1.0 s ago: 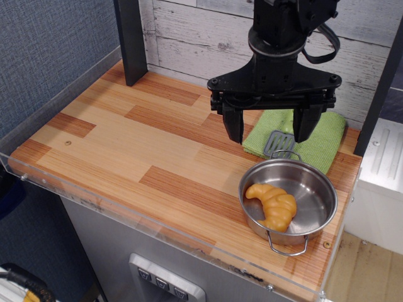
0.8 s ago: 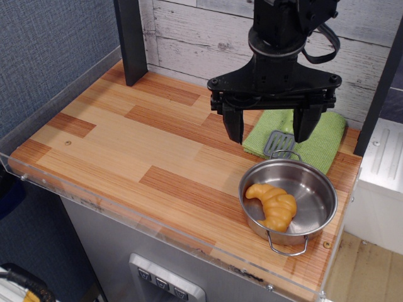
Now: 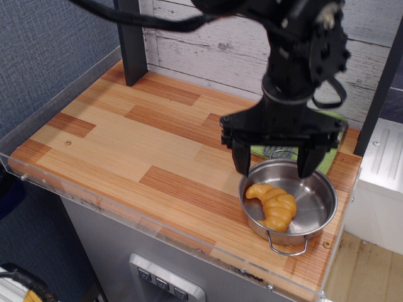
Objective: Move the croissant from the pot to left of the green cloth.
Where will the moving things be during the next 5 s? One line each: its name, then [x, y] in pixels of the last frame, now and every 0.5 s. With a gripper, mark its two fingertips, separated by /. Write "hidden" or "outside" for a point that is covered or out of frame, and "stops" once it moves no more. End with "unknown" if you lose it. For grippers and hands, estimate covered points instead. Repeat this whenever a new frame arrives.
orange croissant: [275, 206] [275, 206] [275, 206] [276, 206] [283, 208] [287, 203] [292, 198] [264, 153] [213, 103] [186, 95] [167, 90]
black robot gripper: [244, 175]/[303, 177] [258, 196]/[317, 198] [266, 210]/[323, 213] [264, 208]/[319, 210] [262, 215]/[317, 216] [269, 208]/[318, 209] [275, 201]/[319, 201] [247, 157]/[291, 152] [199, 108]/[239, 101] [174, 100]/[209, 92] [157, 94]/[188, 88]

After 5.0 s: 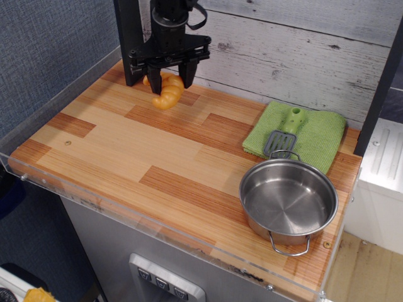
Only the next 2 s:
orange croissant: [167, 90] [165, 101] [166, 104] stops
black robot gripper: [157, 94]/[188, 88] [154, 106]/[183, 99] [152, 114]/[187, 103] [149, 104]/[188, 93] [135, 60]/[185, 50]

